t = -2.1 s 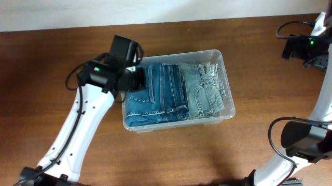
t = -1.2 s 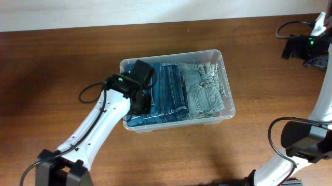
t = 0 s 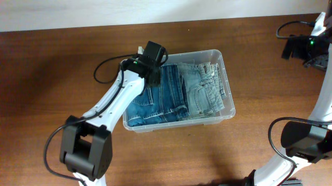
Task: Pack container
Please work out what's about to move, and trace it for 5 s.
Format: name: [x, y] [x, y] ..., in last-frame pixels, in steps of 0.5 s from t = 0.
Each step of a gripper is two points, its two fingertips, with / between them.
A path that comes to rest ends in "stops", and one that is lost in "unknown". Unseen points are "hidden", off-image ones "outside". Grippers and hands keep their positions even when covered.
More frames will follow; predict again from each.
robot's left gripper: [146, 78]/[146, 78] [155, 69]/[155, 69] [155, 72]/[161, 72] [109, 89]/[143, 89] [109, 90]/[143, 90] [97, 106]/[132, 106] [89, 124]/[118, 120] [89, 118]/[115, 113] [84, 123]/[109, 117] [80, 125]/[105, 118] [77, 123]/[106, 120]

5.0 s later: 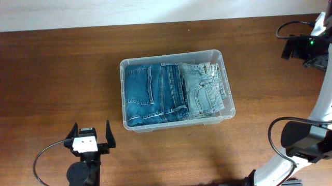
robot's right gripper: [287, 57]/[318, 67] [287, 57]/[318, 67] [287, 57]/[318, 67] [285, 52]/[320, 61] [277, 72]/[323, 77] [303, 180]/outside outside [258, 153]/[298, 147] [235, 108]/[268, 103] [230, 107]/[260, 103] [229, 108]/[257, 105]

